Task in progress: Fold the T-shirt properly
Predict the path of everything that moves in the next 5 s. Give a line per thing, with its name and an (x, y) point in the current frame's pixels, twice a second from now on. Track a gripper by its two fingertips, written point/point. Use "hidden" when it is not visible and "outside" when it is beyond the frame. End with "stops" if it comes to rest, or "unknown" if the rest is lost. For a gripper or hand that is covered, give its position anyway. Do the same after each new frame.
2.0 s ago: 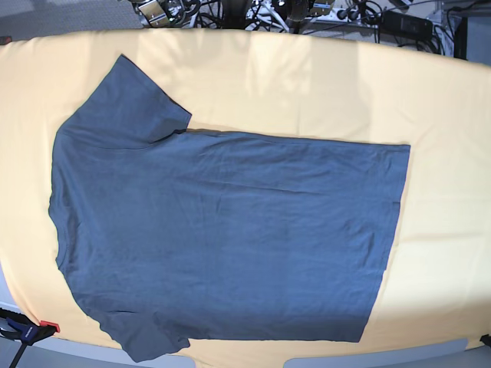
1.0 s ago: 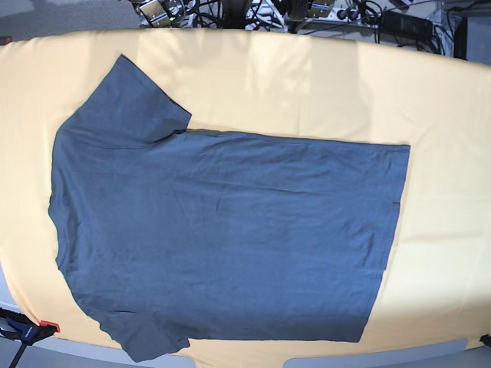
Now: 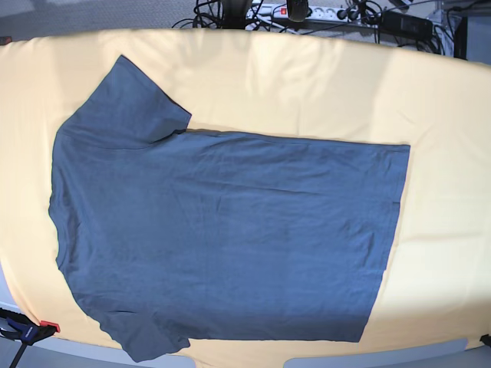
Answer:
blue T-shirt: (213, 225) (213, 225) (213, 225) (213, 225) (213, 225) (212, 225) (212, 226) (212, 227) (212, 228) (212, 214) (208, 185)
robot's left gripper: outside outside (392, 49)/(392, 49) (411, 115)/(410, 114) (427, 151)/(419, 125) (395, 171)/(390, 146) (378, 171)/(378, 169) (382, 172)/(381, 170) (382, 172)/(382, 170) (393, 168)/(393, 166) (403, 140)/(403, 137)
robot's right gripper: outside outside (91, 36)/(90, 37) (124, 96)/(123, 96) (123, 102)/(121, 102) (121, 103)/(120, 104) (127, 93)/(112, 106) (108, 115)/(92, 129) (96, 131)/(95, 132) (79, 126)/(77, 127) (71, 73)/(70, 75)

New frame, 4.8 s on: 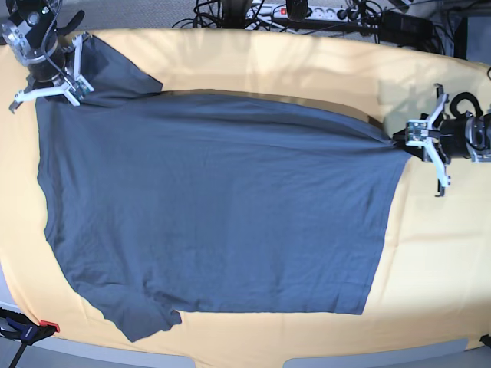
blue T-shirt: (209, 195) (205, 170) (201, 165) (200, 187) (199, 193) stops
robot's left gripper: (396, 145)/(396, 142) (403, 110)/(403, 107) (399, 97)/(399, 94) (382, 157)/(381, 154) (377, 176)/(376, 174) (373, 207)/(372, 204) (390, 223)/(380, 191) (392, 176)/(388, 138) (388, 155)/(388, 120) (386, 154)/(386, 131) (386, 149)/(386, 127)
robot's right gripper: (67, 98)/(66, 100) (59, 58)/(57, 60) (63, 85)/(62, 87) (62, 135)/(61, 137) (77, 162)/(76, 163) (75, 176)/(74, 177) (77, 179)/(54, 194) (98, 119)/(80, 140) (94, 99)/(77, 121) (92, 100)/(75, 123) (74, 110)/(58, 134)

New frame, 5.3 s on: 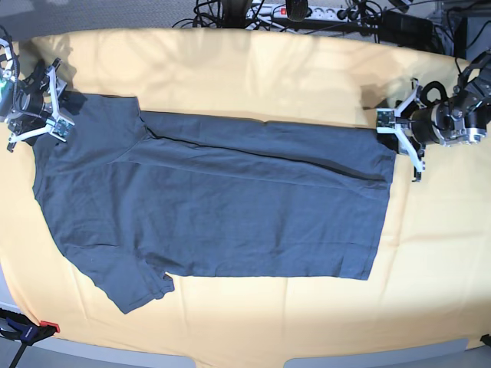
blue T-shirt: (198, 197) (198, 197) (197, 197) (197, 198) (199, 195) (201, 171) (204, 147) (207, 135) stops
robot's left gripper: (380, 145)/(381, 132) (380, 149)/(380, 148) (380, 149)/(380, 148) (381, 149)/(381, 148) (392, 145)/(392, 143) (405, 128)/(405, 126) (404, 108)/(404, 107) (398, 73)/(398, 72) (401, 84)/(407, 58) (442, 217)/(428, 193) (439, 234)/(422, 233)
robot's right gripper: (67, 101)/(52, 125) (61, 101)/(46, 125) (59, 101)/(44, 123) (57, 123)/(51, 130) (54, 123)/(52, 125) (53, 99)/(52, 101) (45, 70)/(44, 73) (44, 55)/(43, 57) (53, 46)/(44, 68) (31, 120)/(16, 140) (31, 119)/(16, 139)

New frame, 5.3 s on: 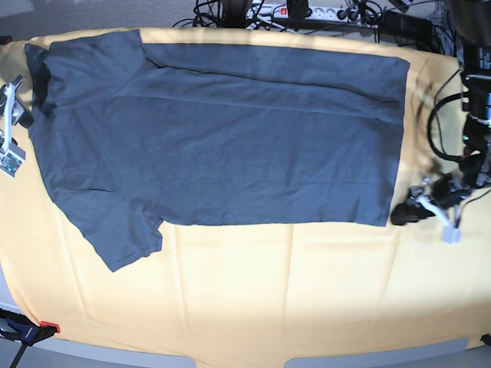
blue T-shirt: (207, 134) (208, 135) (209, 138) (210, 140) (211, 140) (213, 148) (215, 157) (217, 167) (216, 158) (215, 149) (213, 143)
robot's left gripper: (408, 215)/(395, 217) (369, 212)/(364, 213) (376, 234)/(376, 234) (377, 232)/(377, 232) (377, 232)/(377, 232) (379, 240)/(379, 240) (379, 271)/(378, 271) (378, 253)/(377, 253) (372, 237)/(371, 237) (395, 220)/(395, 220) (379, 223)/(379, 223)
robot's right gripper: (33, 121)/(18, 141) (36, 136)/(19, 156) (29, 205)/(6, 207) (59, 234)/(45, 226) (108, 234)/(93, 228) (93, 257)/(92, 257) (109, 282)/(108, 282) (99, 260)/(98, 261) (82, 236)/(81, 237) (84, 224)/(82, 225) (70, 214)/(69, 214)

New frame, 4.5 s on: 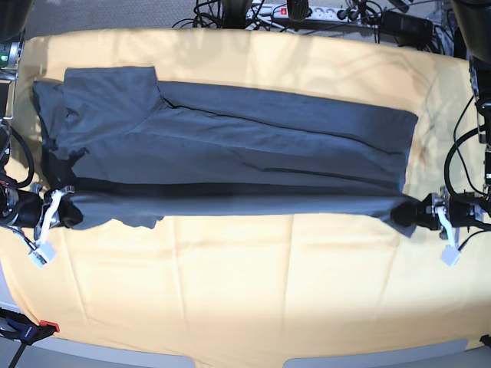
blue T-shirt: (215, 149) (213, 143) (213, 138) stops
robot's left gripper: (395, 220)/(395, 220) (379, 223)/(379, 223) (374, 191)/(374, 191) (387, 192)/(386, 192) (392, 187)/(378, 180) (392, 185)/(378, 178) (392, 185)/(378, 178) (391, 185)/(378, 178) (391, 187)/(378, 177) (391, 187)/(378, 177) (409, 188)/(395, 178)
robot's right gripper: (84, 224)/(82, 225) (70, 214)/(69, 214) (73, 189)/(71, 190) (72, 188)/(71, 189) (91, 202)/(71, 214) (95, 189)/(76, 198) (91, 196)/(89, 196) (99, 185)/(97, 186) (110, 160)/(109, 162) (101, 131)/(99, 132) (93, 116)/(83, 127)

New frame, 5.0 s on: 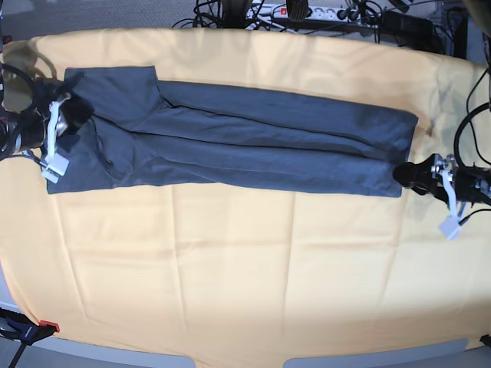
robot's left gripper: (409, 188)/(395, 178) (424, 193)/(410, 184) (425, 193)/(411, 184) (425, 193)/(411, 184) (424, 193)/(410, 184) (425, 193)/(410, 184) (429, 193)/(414, 184) stops
robot's right gripper: (93, 116)/(83, 127) (78, 164)/(77, 165) (103, 167)/(103, 168) (121, 137)/(121, 137) (105, 172)/(104, 173) (130, 157)/(129, 158) (141, 138)/(140, 139) (108, 176)/(107, 177) (101, 190)/(76, 197) (94, 206)/(93, 206) (110, 194)/(91, 200)

